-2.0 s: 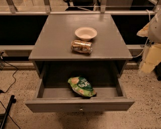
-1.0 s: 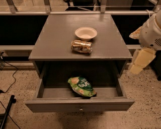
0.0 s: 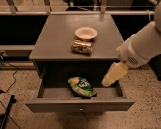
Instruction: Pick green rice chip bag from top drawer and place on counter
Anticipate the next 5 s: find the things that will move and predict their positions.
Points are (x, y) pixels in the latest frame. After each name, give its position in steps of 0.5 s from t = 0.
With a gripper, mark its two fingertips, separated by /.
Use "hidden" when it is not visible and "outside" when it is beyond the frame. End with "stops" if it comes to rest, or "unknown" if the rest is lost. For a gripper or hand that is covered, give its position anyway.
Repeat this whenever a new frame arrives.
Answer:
green rice chip bag: (82, 87) (82, 87) (82, 87) (82, 87) (82, 87) (82, 87) (82, 87) (83, 86) (83, 85) (83, 83) (83, 80)
robot gripper: (104, 84)/(117, 50) (89, 96)/(104, 63) (86, 99)/(101, 68) (80, 102)/(94, 72) (74, 100)/(87, 74) (72, 100)/(84, 74) (71, 100)/(83, 74) (74, 99)/(86, 73) (77, 99)/(90, 72) (76, 93)/(86, 74) (76, 88)/(83, 77)

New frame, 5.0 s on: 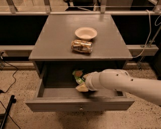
green rice chip bag: (83, 80) (81, 80) (79, 80) (75, 79) (68, 74) (65, 69) (67, 67) (82, 66) (97, 68) (101, 67) (111, 60)
robot gripper: (76, 88)/(83, 77) (76, 86)/(81, 78) (76, 83)/(79, 79) (74, 80)/(75, 77) (69, 74)/(70, 72) (68, 69)/(68, 67) (70, 66)/(71, 63) (86, 63)/(87, 61) (104, 65)/(105, 63) (108, 63)/(109, 61) (119, 56)/(120, 54)

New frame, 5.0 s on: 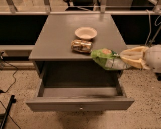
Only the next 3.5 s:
green rice chip bag: (111, 60) (112, 52) (113, 45) (114, 41) (113, 44) (114, 44) (114, 44) (118, 47)
robot gripper: (119, 56)/(120, 54) (121, 48)/(121, 46) (122, 40)/(122, 38) (122, 36)/(123, 34) (121, 40)/(122, 39) (121, 43)/(121, 37) (119, 50)/(120, 32) (125, 58)/(127, 22)

